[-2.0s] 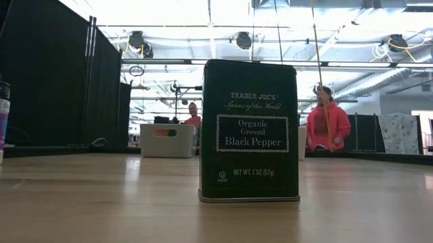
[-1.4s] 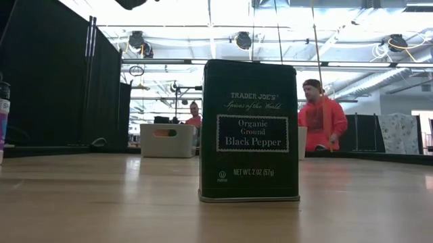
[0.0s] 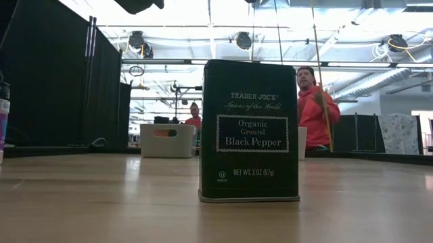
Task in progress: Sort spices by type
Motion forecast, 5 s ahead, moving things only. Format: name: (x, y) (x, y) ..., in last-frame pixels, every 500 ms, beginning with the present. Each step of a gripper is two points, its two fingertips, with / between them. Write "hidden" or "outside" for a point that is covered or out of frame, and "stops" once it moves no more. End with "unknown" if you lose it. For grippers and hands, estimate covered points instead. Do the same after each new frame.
clear spice jar with barcode label: hidden (301, 0) (292, 3) (295, 2) (298, 2) (297, 5) stops
black robot gripper: outside (318, 0)/(298, 3) (320, 7)/(296, 19) (322, 4)/(298, 17) (324, 2)/(299, 15) (324, 6)/(299, 23) (323, 9)/(298, 27) stops

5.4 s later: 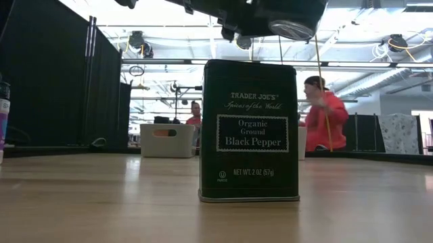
clear spice jar with barcode label: (298, 8) (323, 9) (395, 5) hidden hidden hidden hidden hidden hidden hidden hidden
black robot gripper: (325, 9)/(298, 28) (327, 11)/(298, 29) (321, 15)/(294, 34) stops

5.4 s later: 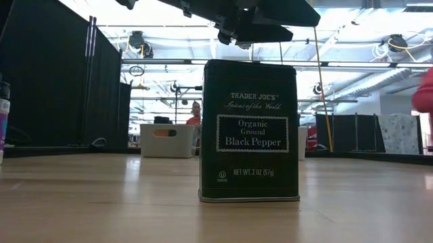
dark green black pepper tin: (250, 131) (250, 131) (250, 131) (250, 131) (250, 131) (250, 131) (245, 126) (238, 103) (235, 63) (189, 53) (171, 86)
black robot gripper: (320, 18)/(293, 35) (289, 5)/(278, 15) outside outside (239, 41)/(224, 44) (277, 86)/(247, 98) (258, 90)/(243, 98) (246, 74)/(234, 81) (239, 38)/(229, 46) (194, 41)/(188, 44) (167, 76)/(177, 76)

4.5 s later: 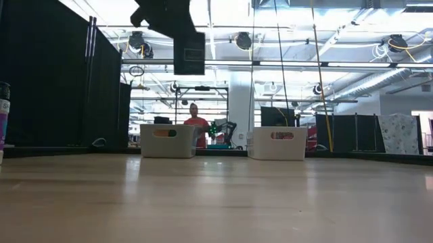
dark green black pepper tin: (189, 53) (171, 86) (169, 97) (170, 99) (172, 101) (169, 104) (167, 109) (168, 117) (169, 125) (169, 127) (169, 129)
black robot gripper: (194, 41)/(188, 44) (167, 76)/(177, 76) (165, 87)/(176, 86) (166, 89)/(177, 88) (167, 91)/(178, 90) (163, 94)/(174, 93) (161, 99)/(172, 98) (163, 108)/(174, 107) (164, 117)/(175, 116) stops

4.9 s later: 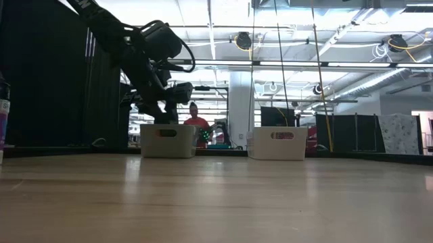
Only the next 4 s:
dark green black pepper tin: (169, 128) (169, 136) (169, 140) stops
black robot gripper: (163, 119)/(177, 118) (166, 111)/(177, 109) (163, 115)/(171, 114) (161, 130)/(164, 128) (166, 131)/(168, 130) (167, 130)/(170, 129) (168, 104)/(170, 102) (164, 71)/(167, 68) (160, 29)/(164, 26)

